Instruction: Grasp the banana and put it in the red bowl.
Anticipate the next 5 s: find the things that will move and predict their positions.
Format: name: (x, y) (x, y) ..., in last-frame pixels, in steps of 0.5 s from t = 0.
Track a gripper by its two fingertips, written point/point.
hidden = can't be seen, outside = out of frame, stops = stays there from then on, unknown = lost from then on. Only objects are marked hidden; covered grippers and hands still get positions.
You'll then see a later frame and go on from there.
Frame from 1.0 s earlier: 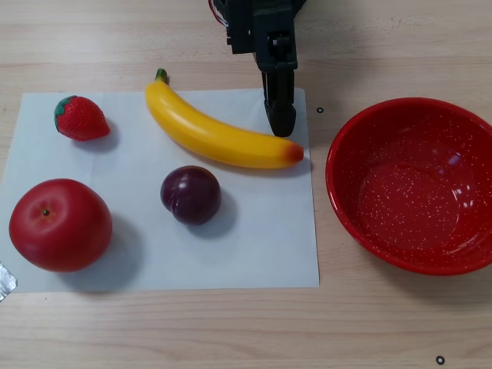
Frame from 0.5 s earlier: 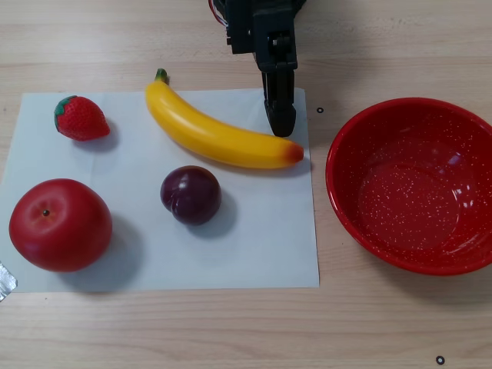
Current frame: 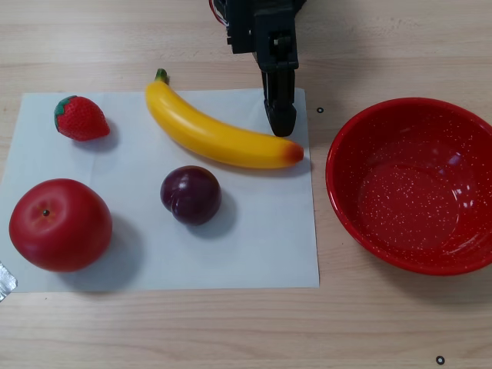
yellow banana: (216, 135) (216, 135) (216, 135) (216, 135) (216, 135) (216, 135) (216, 135) (216, 135) (216, 133) (216, 128) (208, 94)
black robot gripper: (283, 135)/(280, 128) (271, 101)/(271, 95) (241, 95)/(249, 78) (211, 89)/(228, 61) (183, 94)/(211, 51) (171, 135)/(213, 72) (177, 154)/(218, 85) (180, 164)/(218, 98) (188, 163)/(221, 104) (190, 157)/(216, 110) (175, 123)/(203, 76)

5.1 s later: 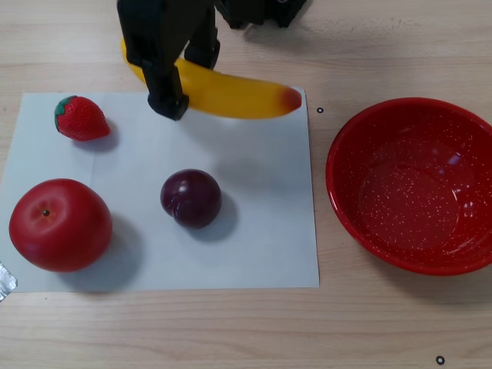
yellow banana: (206, 86) (231, 80) (328, 91) (415, 149) (432, 170) (439, 177) (442, 171) (439, 165) stops
black robot gripper: (171, 115)/(200, 68) (197, 113)/(221, 64) (313, 128)/(307, 79) (435, 181)/(400, 129) (462, 201)/(418, 151) (462, 186)/(409, 140) (435, 141)/(404, 115) (379, 79)/(370, 69) (329, 79)/(325, 71) (291, 121)/(289, 111) (276, 137)/(275, 128)

